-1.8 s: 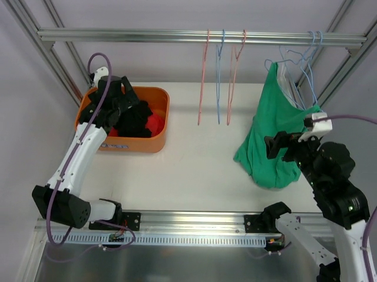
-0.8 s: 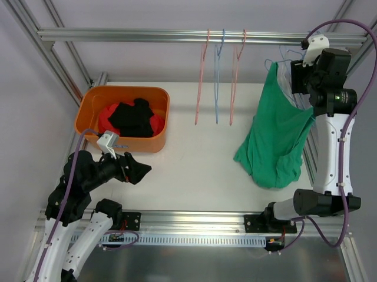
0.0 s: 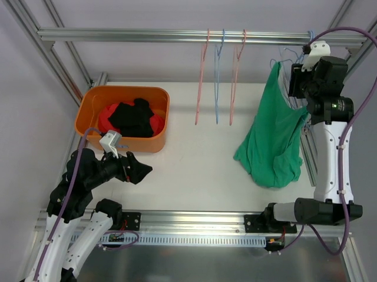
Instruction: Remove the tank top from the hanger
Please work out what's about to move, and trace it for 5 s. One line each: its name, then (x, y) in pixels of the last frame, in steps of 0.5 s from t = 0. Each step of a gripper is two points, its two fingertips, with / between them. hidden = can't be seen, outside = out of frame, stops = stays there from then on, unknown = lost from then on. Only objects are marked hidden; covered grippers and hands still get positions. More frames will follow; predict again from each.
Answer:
green tank top: (273, 136) (273, 136) (272, 137) (270, 134) (264, 124) (268, 140) (268, 168) (265, 174) (262, 171) (249, 175) (242, 183)
blue wire hanger: (295, 79) (295, 79) (294, 79) (288, 77) (286, 68) (307, 113) (301, 163) (297, 171) (285, 165) (277, 179) (282, 100)
robot's left gripper: (135, 160)/(152, 167) (135, 161)/(152, 167) (136, 161)/(152, 167) (135, 161)/(152, 167) (135, 162)/(152, 168) (141, 145)/(154, 155) (219, 113)/(228, 137) (254, 122)/(264, 136) (248, 122)/(249, 123) (174, 112)/(174, 112) (191, 187)/(191, 188)
robot's right gripper: (291, 84)/(302, 83) (299, 77)/(312, 76) (294, 81)/(298, 80) (289, 80)/(289, 80) (288, 66)/(288, 66) (307, 108)/(307, 108) (310, 179)/(310, 179) (304, 174)/(304, 174) (299, 165)/(299, 165) (294, 205)/(294, 205) (297, 123)/(297, 123)

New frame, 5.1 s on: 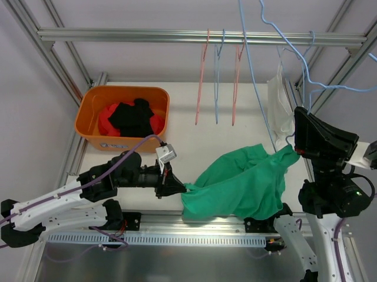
green tank top: (241, 186) (234, 188) (234, 188) (234, 188) (234, 188) (234, 188) (223, 182) (192, 165) (158, 120) (129, 92) (121, 115)
blue wire hanger: (284, 68) (325, 111) (281, 111) (268, 71) (257, 76) (254, 76) stops
robot's left gripper: (186, 188)/(187, 188) (173, 174)/(173, 175) (171, 173)/(172, 173) (172, 175)/(177, 178) (183, 167)/(201, 178) (217, 179)/(232, 193) (235, 183)/(241, 190) (197, 172)/(198, 172) (143, 93)/(144, 93) (105, 58)/(106, 58) (98, 111)/(100, 108)
robot's right gripper: (300, 107)/(300, 107) (327, 137)/(327, 137) (281, 106)/(281, 106) (267, 68)/(267, 68) (255, 79)/(255, 79) (266, 100)/(291, 101) (277, 146)/(304, 139) (279, 153)/(306, 145) (278, 147)/(304, 141) (273, 141)/(298, 136) (264, 141)/(288, 136)

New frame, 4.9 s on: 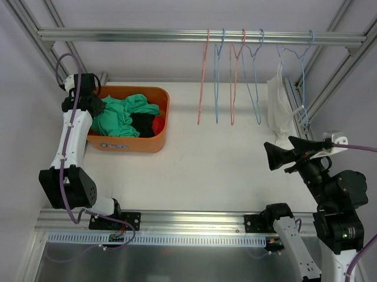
white tank top: (282, 108) (282, 108) (282, 108) (278, 109) (278, 117) (278, 135) (281, 169) (276, 181) (271, 181) (270, 180) (268, 178)
blue wire hanger: (296, 79) (296, 79) (296, 79) (300, 74) (304, 87) (306, 119) (322, 163) (322, 169) (315, 167) (310, 165) (305, 162)
robot's left gripper: (99, 110)/(100, 109) (96, 101)/(113, 87) (116, 137)/(135, 138) (121, 142)/(139, 144) (125, 138)/(142, 141) (163, 120)/(177, 131) (271, 109)/(281, 129) (289, 118)/(293, 128) (289, 122)/(290, 122) (280, 122)/(281, 124) (272, 119)/(273, 119)
robot's right gripper: (266, 141)/(289, 136) (272, 118)/(299, 118) (294, 84)/(312, 84) (299, 78)/(299, 78) (306, 86)/(306, 86) (301, 116)/(301, 116) (322, 175)/(322, 175) (319, 176)/(319, 176) (315, 172)/(315, 172) (311, 168)/(311, 168) (306, 166)/(306, 166)

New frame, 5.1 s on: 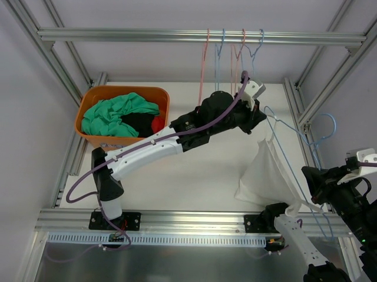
white tank top: (267, 177) (258, 172) (258, 182) (252, 185) (238, 189) (237, 189) (237, 189) (237, 189) (237, 189) (240, 188) (221, 165)
blue wire hanger: (303, 162) (297, 169) (315, 154) (302, 94) (355, 125) (304, 105) (290, 77) (276, 75) stops
robot's left gripper: (266, 115)/(266, 115) (243, 96)/(244, 96) (246, 119)/(246, 119) (237, 162)/(237, 162) (201, 174)/(201, 174) (177, 161)/(196, 171) (170, 171)/(188, 182) (174, 174)/(191, 186) (205, 171)/(222, 184) (235, 182)/(249, 198) (215, 179)/(216, 179)
robot's right gripper: (304, 166)/(304, 166) (293, 180)/(293, 180) (319, 170)/(319, 170) (289, 96)/(289, 96) (361, 126)/(361, 126) (291, 111)/(291, 111) (283, 72)/(283, 72) (272, 81)/(272, 81) (283, 100)/(310, 104) (294, 144)/(323, 148) (291, 152)/(320, 154)

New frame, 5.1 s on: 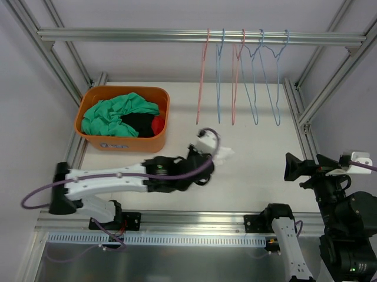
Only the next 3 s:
white tank top: (215, 159) (151, 111) (135, 108) (132, 119) stops
robot's left gripper: (206, 158)/(206, 159) (145, 99)/(146, 99) (127, 119)/(128, 119) (132, 121)/(138, 118) (106, 109)/(128, 100) (91, 150)/(116, 147) (100, 158)/(124, 157)
robot's right gripper: (289, 152)/(318, 154) (289, 150)/(318, 151) (287, 151)/(316, 151) (276, 151)/(303, 150) (271, 144)/(297, 143) (273, 158)/(298, 158) (276, 162)/(302, 162)

